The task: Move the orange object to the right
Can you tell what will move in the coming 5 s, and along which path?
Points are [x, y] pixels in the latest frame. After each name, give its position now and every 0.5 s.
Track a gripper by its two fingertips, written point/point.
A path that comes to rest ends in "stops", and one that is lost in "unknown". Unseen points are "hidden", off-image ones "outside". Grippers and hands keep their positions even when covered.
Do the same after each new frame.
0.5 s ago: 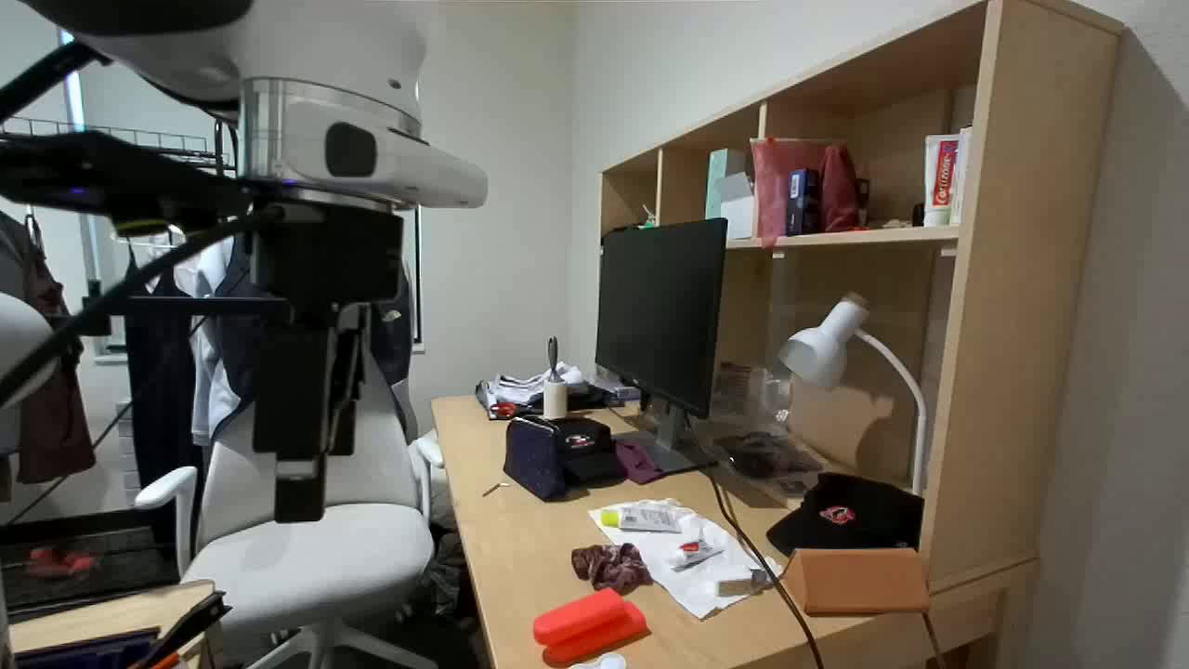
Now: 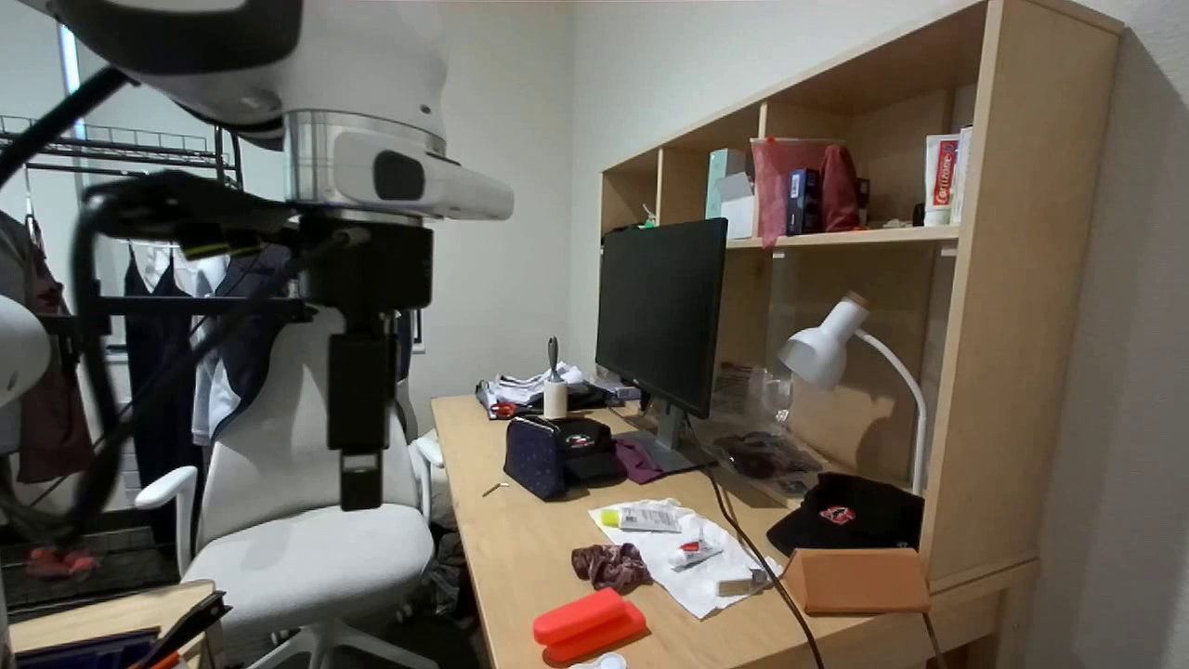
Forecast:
orange case: [589, 624] [589, 624] [589, 624] [589, 624] [589, 624] [589, 624] [587, 624] [592, 592] [597, 554] [603, 521] [611, 502]
black robot gripper: [360, 509]/[386, 448] [446, 532]/[440, 481] [531, 554]/[493, 514] [558, 586]/[517, 545] [576, 618]/[537, 577] [592, 649]/[556, 607] [584, 650]/[562, 617] [591, 617]/[570, 586] [599, 578]/[577, 549] [606, 543]/[585, 515] [613, 522]/[596, 496]

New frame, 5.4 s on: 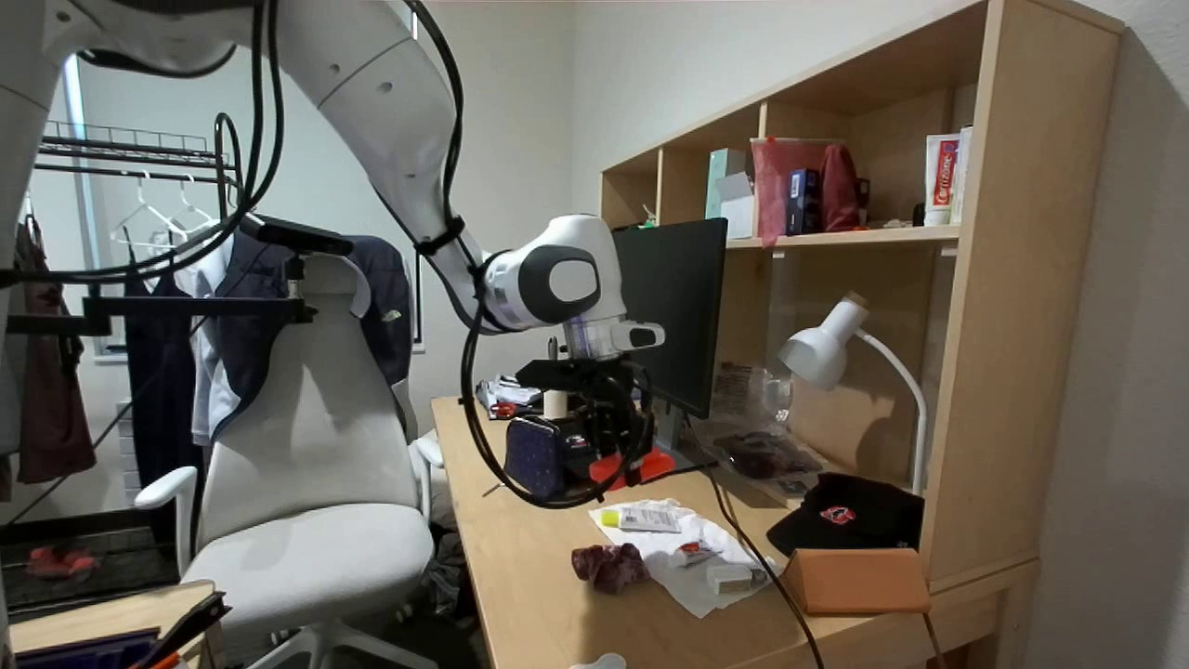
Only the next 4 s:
orange case: [632, 468] [653, 482] [657, 500] [660, 514] [655, 518] [652, 524] [649, 531] stops
black robot gripper: [633, 485]/[619, 465] [653, 499]/[638, 479] [656, 519]/[642, 498] [658, 532]/[643, 511] [652, 534]/[637, 514] [650, 540]/[635, 520] [649, 547]/[632, 526] [652, 519]/[630, 496] [656, 485]/[628, 459]

